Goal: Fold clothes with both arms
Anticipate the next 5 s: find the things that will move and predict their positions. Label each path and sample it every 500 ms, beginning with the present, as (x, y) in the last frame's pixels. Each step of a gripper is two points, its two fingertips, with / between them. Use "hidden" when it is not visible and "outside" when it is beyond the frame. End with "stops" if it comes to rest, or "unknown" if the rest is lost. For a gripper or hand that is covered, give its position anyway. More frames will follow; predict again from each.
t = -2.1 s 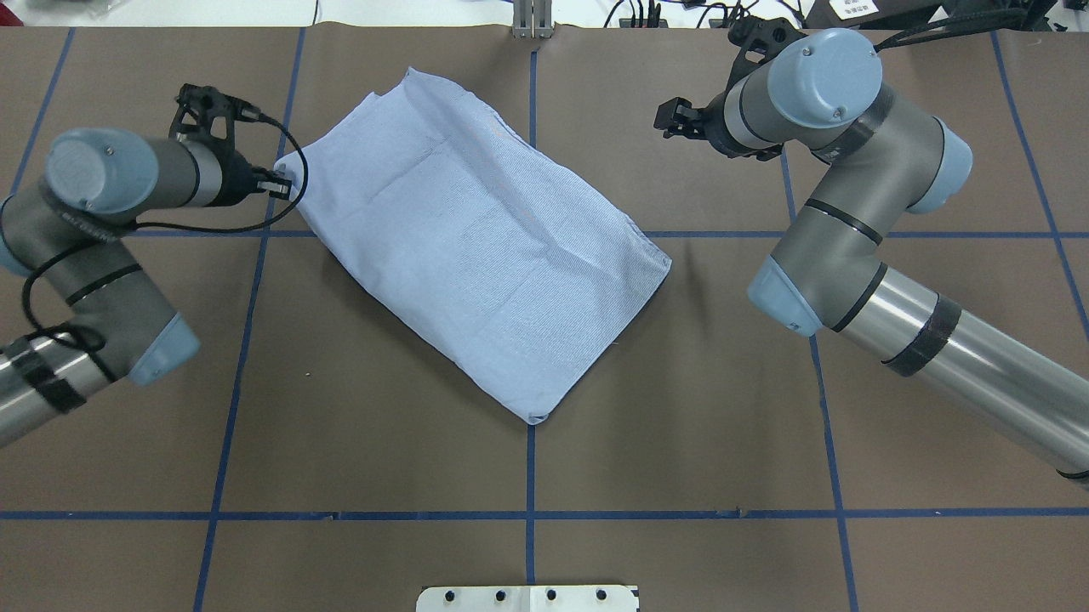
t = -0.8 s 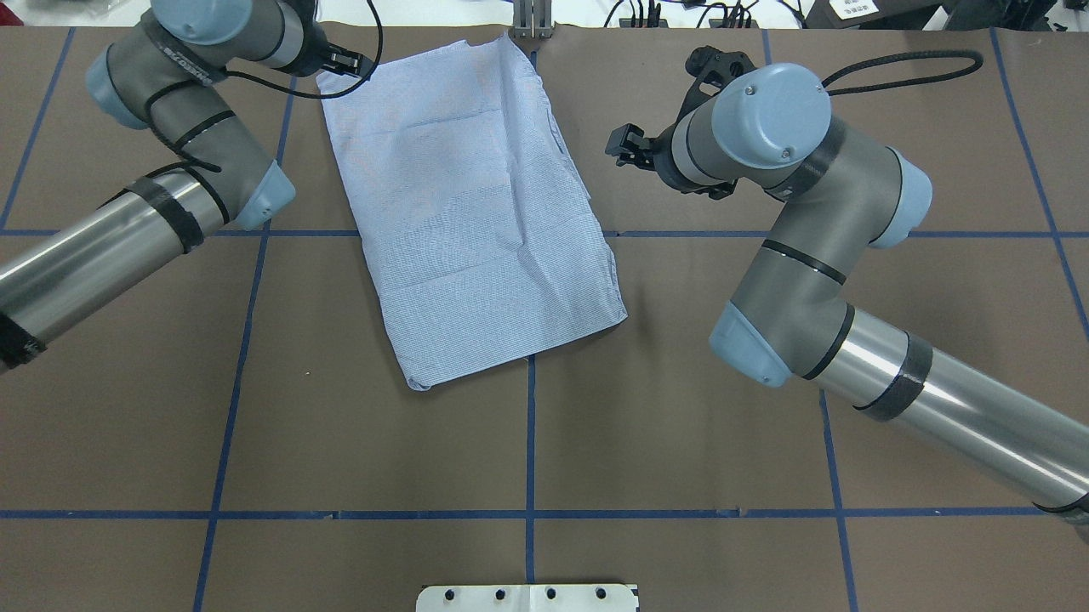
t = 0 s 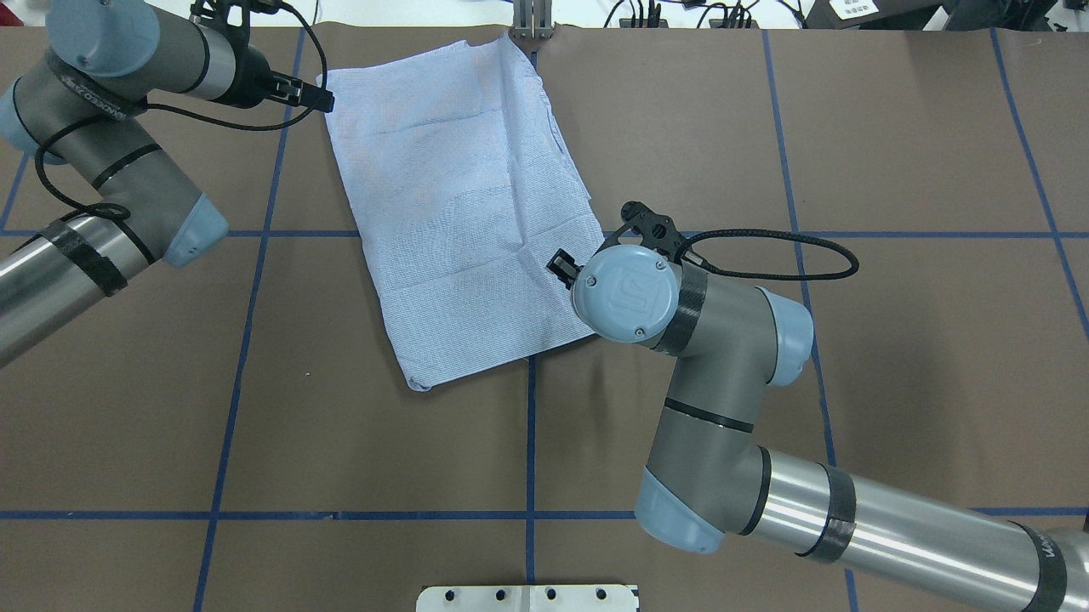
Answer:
robot's left gripper: (278, 89)/(331, 105) (278, 91)/(331, 107) (277, 91)/(331, 107) (276, 92)/(330, 108) (275, 93)/(328, 110) (274, 93)/(328, 110) (282, 98)/(336, 112) (327, 213)/(379, 217) (345, 314)/(396, 302) (368, 362)/(415, 345) (381, 381)/(426, 366)
robot's right gripper: (568, 276)/(616, 313) (559, 294)/(602, 329) (560, 299)/(603, 333) (564, 299)/(596, 325) (554, 297)/(582, 319) (554, 302)/(563, 309) (549, 300)/(551, 302) (537, 294)/(540, 296) stops

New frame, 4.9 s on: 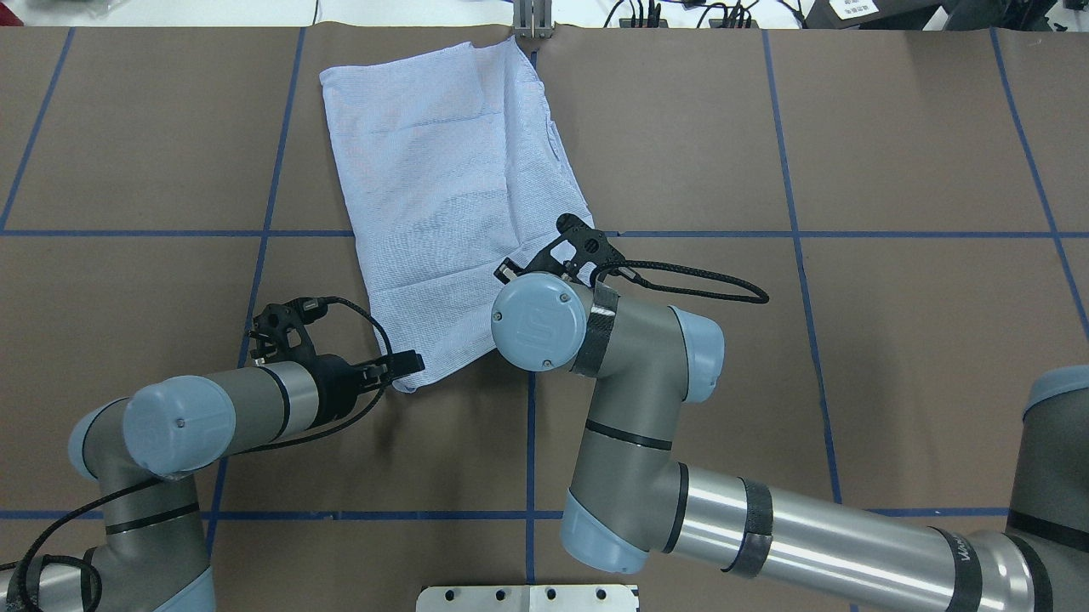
light blue striped shirt: (463, 207) (463, 207) (463, 207) (479, 229) (508, 270) (520, 298) (531, 325) (534, 317) (529, 310) stops
robot's left gripper: (376, 378)/(423, 362) (394, 383)/(430, 372) (418, 376)/(419, 376) (428, 374)/(429, 373) (434, 392)/(435, 391) (413, 414)/(413, 414) (441, 355)/(442, 355) (434, 280)/(435, 280) (433, 230)/(434, 230) (422, 223)/(423, 223) (401, 219)/(430, 215)
robot's right gripper: (539, 293)/(542, 295) (538, 291)/(540, 293) (540, 292)/(542, 294) (555, 296)/(558, 298) (608, 356)/(611, 358) (654, 404)/(658, 406) (612, 330)/(616, 332) (583, 255)/(586, 257) (570, 237)/(573, 238) (565, 231)/(569, 233) (534, 212)/(573, 231)

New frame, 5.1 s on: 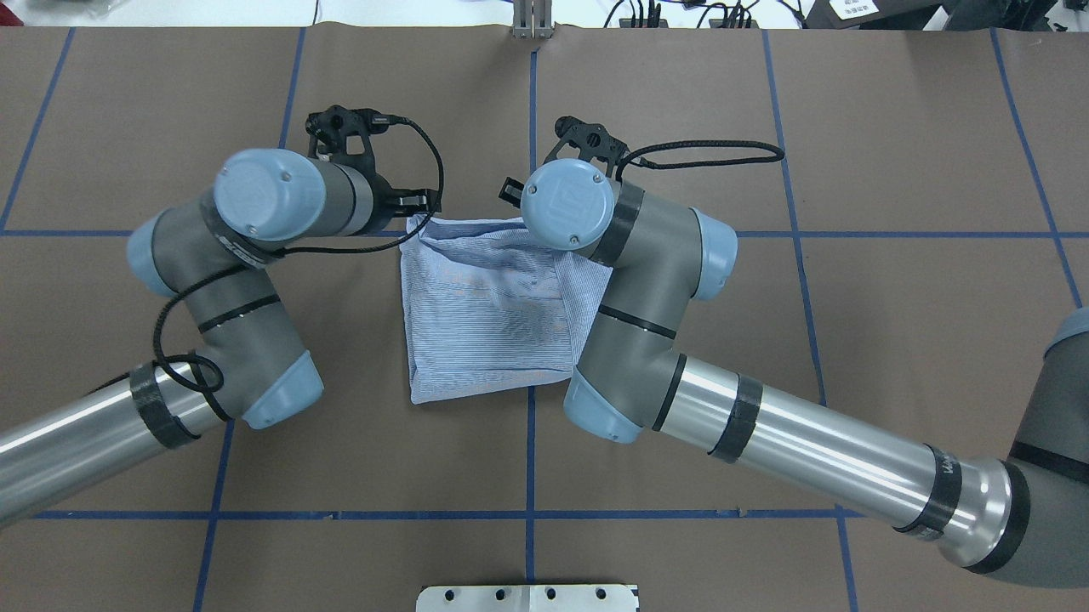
robot's left gripper: (386, 208)/(427, 206) (261, 157)/(320, 175) (37, 98)/(97, 140) outside outside outside outside outside outside outside outside
robot's right gripper: (527, 204)/(577, 228) (577, 190)/(637, 210) (774, 157)/(844, 160) (1081, 178)/outside outside outside outside outside stops

